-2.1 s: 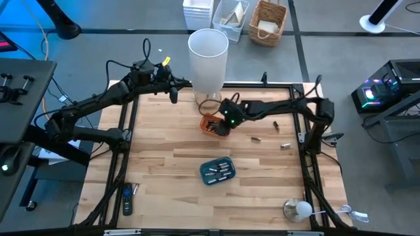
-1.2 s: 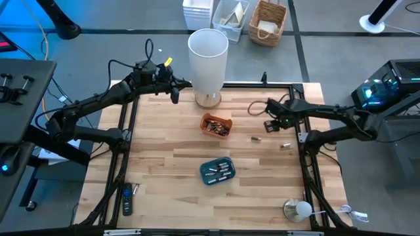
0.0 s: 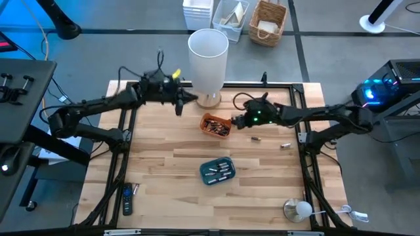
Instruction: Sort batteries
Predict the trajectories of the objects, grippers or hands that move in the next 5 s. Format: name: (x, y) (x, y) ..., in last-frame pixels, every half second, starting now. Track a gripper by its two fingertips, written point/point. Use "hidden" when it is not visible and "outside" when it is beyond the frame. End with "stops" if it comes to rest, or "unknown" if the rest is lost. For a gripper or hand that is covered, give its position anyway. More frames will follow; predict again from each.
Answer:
black and copper battery: (232, 121) (223, 124) (215, 126) stops
black and copper battery: (256, 139) (256, 139) (256, 139) (245, 134) (234, 128) (215, 127) stops
robot's left gripper: (197, 97)/(197, 97) (197, 117)/(197, 117) (196, 116)/(196, 116) stops
robot's right gripper: (232, 122)/(233, 122) (217, 127)/(218, 127) (233, 131)/(238, 125) (254, 141)/(257, 134) (254, 141)/(254, 140) (220, 124)/(221, 123) (224, 132)/(228, 126) (282, 148)/(285, 141) (282, 147)/(287, 141) (283, 147)/(290, 143) (283, 149)/(284, 148)

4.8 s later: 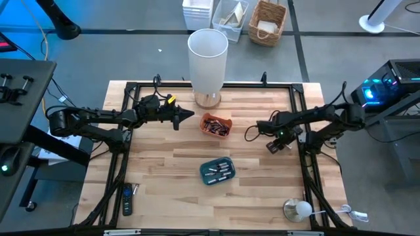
silver battery: (287, 146) hidden hidden hidden hidden hidden (222, 165) stops
robot's left gripper: (195, 113)/(195, 113) (195, 111)/(195, 111) (194, 110)/(194, 110) (194, 116)/(194, 116) (189, 126)/(189, 126) (173, 123)/(173, 123) (173, 121)/(173, 121) (174, 122)/(174, 122) (168, 120)/(168, 120) (157, 114)/(157, 114) (160, 120)/(160, 120)
robot's right gripper: (283, 149)/(288, 146) (257, 139)/(258, 138) (226, 138)/(227, 137) (223, 173)/(223, 172) (228, 173)/(229, 164) (246, 142)/(249, 138) (256, 139)/(256, 139) (256, 143)/(256, 143) (259, 147)/(259, 147) (267, 137)/(267, 137) (266, 138)/(266, 138)

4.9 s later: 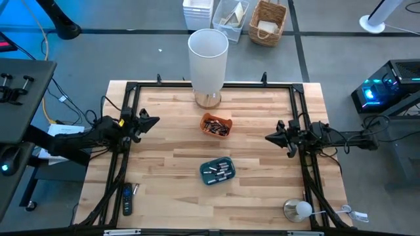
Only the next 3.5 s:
robot's left gripper: (159, 119)/(159, 119) (160, 120)/(160, 120) (165, 131)/(165, 131) stops

